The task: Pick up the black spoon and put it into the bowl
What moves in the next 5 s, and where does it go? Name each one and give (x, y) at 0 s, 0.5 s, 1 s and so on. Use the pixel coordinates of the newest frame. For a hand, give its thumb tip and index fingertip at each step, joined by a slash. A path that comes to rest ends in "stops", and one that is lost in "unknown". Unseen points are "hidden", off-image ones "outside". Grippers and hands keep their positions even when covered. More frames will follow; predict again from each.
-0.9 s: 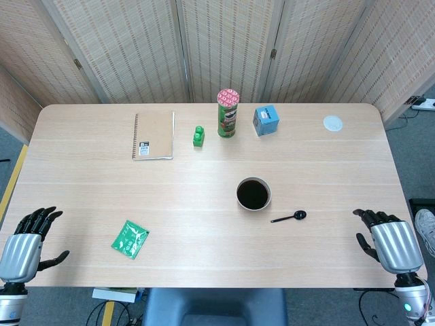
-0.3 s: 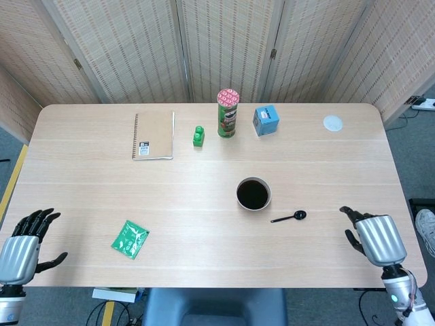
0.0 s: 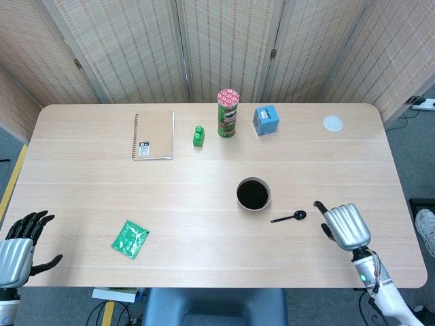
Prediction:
black spoon: (290, 217) (290, 217) (290, 217) (290, 217) (290, 217) (289, 217) (285, 215) (275, 201) (259, 190) (245, 190) (249, 196)
left hand: (62, 255)/(54, 216) (56, 258)/(48, 218) (55, 259)/(46, 219) (53, 259)/(44, 220) (52, 260)/(42, 221) (50, 261)/(40, 222) (48, 261)/(37, 222) (47, 261)/(37, 221) (46, 262)/(36, 222) stops
right hand: (323, 225)/(315, 204) (291, 219)/(283, 206) (283, 219)/(277, 208) (281, 220)/(274, 210) (280, 220)/(274, 211) (279, 222)/(273, 212) (277, 220)/(271, 211) (264, 202)/(261, 196) (247, 190)/(245, 184) (235, 190)/(230, 186) (240, 196)/(238, 192)

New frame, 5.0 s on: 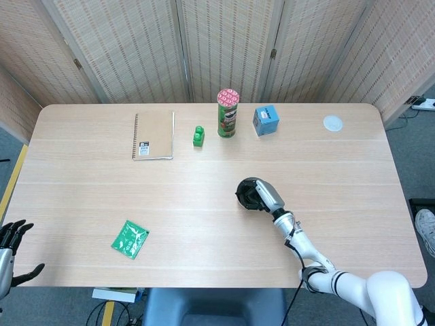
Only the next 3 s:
right hand: (240, 196)/(238, 192) (241, 188)/(239, 184) (243, 194)/(241, 190) (241, 193)/(238, 189) (242, 195)/(239, 191) (246, 205)/(244, 185) (248, 215)/(247, 171)

